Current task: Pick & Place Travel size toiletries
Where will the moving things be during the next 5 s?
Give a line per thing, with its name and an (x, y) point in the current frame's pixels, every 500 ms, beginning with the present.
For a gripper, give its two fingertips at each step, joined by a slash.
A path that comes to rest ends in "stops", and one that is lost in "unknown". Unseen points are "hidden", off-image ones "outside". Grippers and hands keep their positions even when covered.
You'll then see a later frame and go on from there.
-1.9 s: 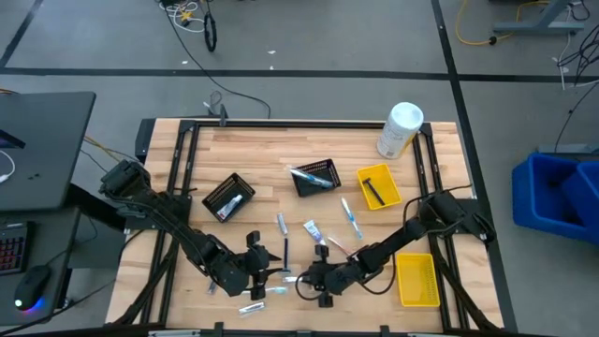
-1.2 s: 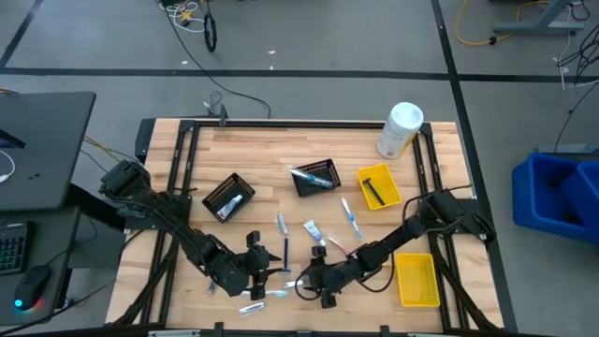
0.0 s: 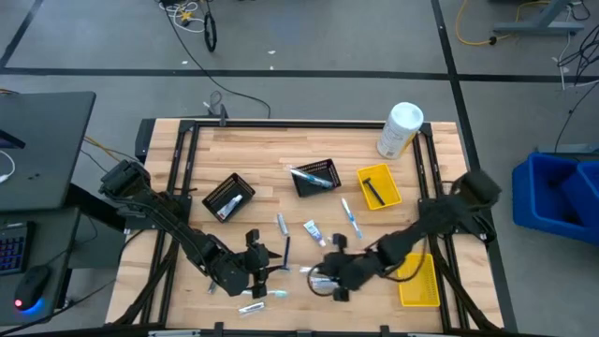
small silver nail clipper: (311, 270) (345, 271) (379, 273) (414, 275) hidden hidden hidden (413, 275) stops
robot's left gripper: (281, 258)/(283, 265) (281, 259)/(282, 266) (281, 259)/(282, 266) (281, 259)/(282, 267) (281, 259)/(282, 267) (281, 259)/(282, 267) (281, 259)/(283, 266) (282, 259)/(283, 266) (282, 254)/(284, 264) (281, 256)/(283, 268) (288, 246)/(290, 257)
robot's right gripper: (320, 273)/(320, 269) (401, 289)/(402, 286) (422, 275)/(424, 273) (422, 281)/(428, 274) (406, 282)/(411, 272) (362, 272)/(365, 256) (348, 276)/(349, 261) (344, 275)/(345, 257) (330, 275)/(331, 257) (324, 265)/(324, 249) (320, 256)/(321, 240)

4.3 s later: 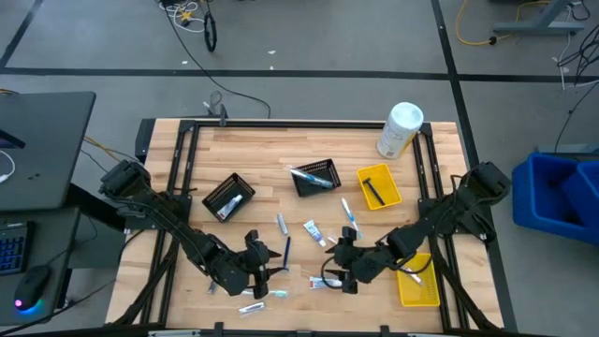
blue and white toothpaste tube: hidden hidden (237, 280) (237, 280) (237, 280) (237, 280) (237, 280) (237, 280) (239, 279) (245, 269) (251, 259)
robot's left gripper: (281, 256)/(283, 268) (284, 250)/(286, 261) (290, 241)/(292, 252) (281, 251)/(283, 262) (253, 264)/(256, 274) (241, 270)/(246, 279) (231, 270)/(238, 282) (236, 268)/(243, 280) (236, 271)/(243, 283) (238, 269)/(243, 276) (248, 258)/(252, 263)
robot's right gripper: (326, 270)/(326, 253) (320, 257)/(321, 242) stops

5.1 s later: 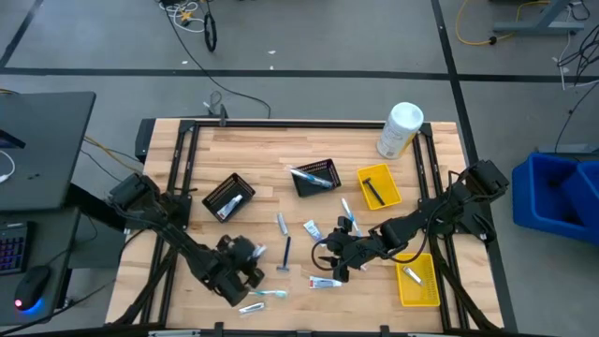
blue and white toothpaste tube: (253, 256) hidden hidden hidden hidden hidden hidden hidden (230, 198) stops
red and white toothbrush: (347, 254) (347, 254) (347, 254) (347, 254) hidden hidden hidden hidden (347, 253) (345, 252) (338, 231)
robot's left gripper: (254, 254)/(258, 258) (246, 218)/(251, 222) (238, 191)/(243, 196) (235, 190)/(239, 195) (230, 192)/(234, 197) (230, 190)/(237, 197) (242, 188)/(249, 195) (266, 207)/(271, 217) (267, 217)/(271, 228) stops
robot's right gripper: (319, 257)/(321, 243) (320, 258)/(321, 243) (320, 257)/(321, 244) (323, 260)/(325, 247) (322, 260)/(324, 247) (322, 260)/(324, 247) (323, 261)/(326, 245) (333, 250)/(338, 237) (337, 249)/(341, 237) (338, 247)/(340, 242) (337, 248)/(337, 247)

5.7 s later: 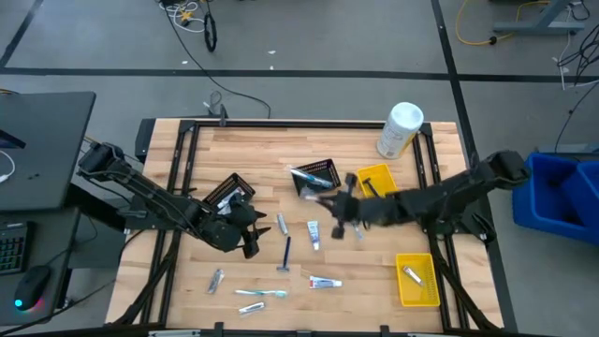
red and white toothbrush: (327, 201) (320, 190) (314, 179) stops
robot's left gripper: (267, 216)/(271, 228) (267, 216)/(271, 227) (267, 216)/(271, 227) (267, 216)/(271, 227) (267, 216)/(271, 227) (267, 217)/(271, 228) (266, 221)/(271, 231) (284, 244)/(288, 254) (284, 246)/(290, 256) (283, 244)/(291, 251) (282, 244)/(288, 251)
robot's right gripper: (316, 199)/(316, 198) (302, 175)/(303, 173) (301, 175)/(302, 173) (305, 184)/(307, 174) (312, 190)/(315, 175) (332, 236)/(334, 221) (336, 253)/(337, 237) stops

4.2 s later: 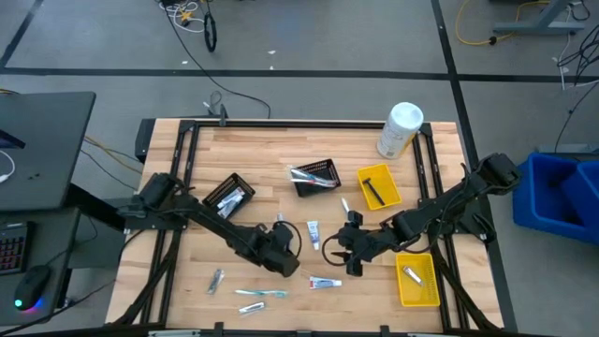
dark blue razor: hidden hidden hidden hidden hidden (313, 261) (314, 262) (314, 262) (315, 262) (315, 262) (317, 241)
robot's left gripper: (282, 244)/(289, 252) (284, 243)/(292, 251) (283, 245)/(286, 249) (289, 248)/(290, 250) (302, 255)/(303, 257) (311, 258)/(311, 259) (313, 259)/(313, 260) (313, 259)/(313, 261) (313, 259)/(313, 261) (312, 258)/(314, 265) (293, 240)/(295, 249)
robot's right gripper: (332, 253)/(333, 238) (332, 253)/(333, 238) (332, 253)/(333, 239) (323, 259)/(323, 244) (316, 259)/(317, 246) (317, 262)/(316, 250) (317, 262)/(316, 256) (317, 262)/(317, 259) (317, 261)/(317, 259) (317, 261)/(317, 259) (330, 242)/(330, 240)

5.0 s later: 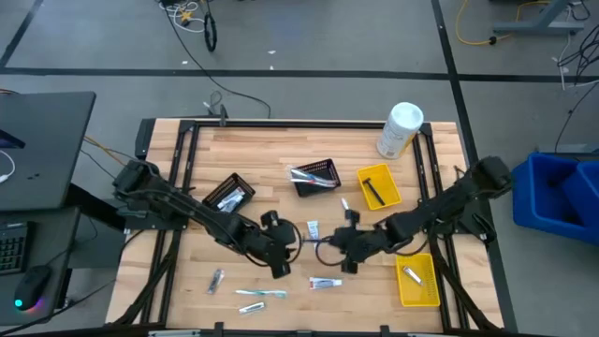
dark blue razor: (317, 241) (360, 202) (378, 187) stops
robot's left gripper: (293, 240)/(295, 249) (291, 234)/(295, 243) (294, 235)/(297, 243) (293, 239)/(296, 247) (292, 242)/(295, 251) (288, 256)/(289, 265) (288, 256)/(289, 265) (290, 236)/(291, 248) (293, 224)/(293, 238) (295, 227)/(295, 240) (300, 240)/(299, 254)
robot's right gripper: (330, 242)/(330, 240) (378, 194)/(380, 193) (387, 195)/(389, 193) (385, 193)/(392, 189) (355, 198)/(363, 190) (331, 233)/(332, 221) (333, 249)/(333, 232) (332, 249)/(332, 234) (332, 249)/(332, 233) (331, 250)/(332, 237) (332, 270)/(331, 256)

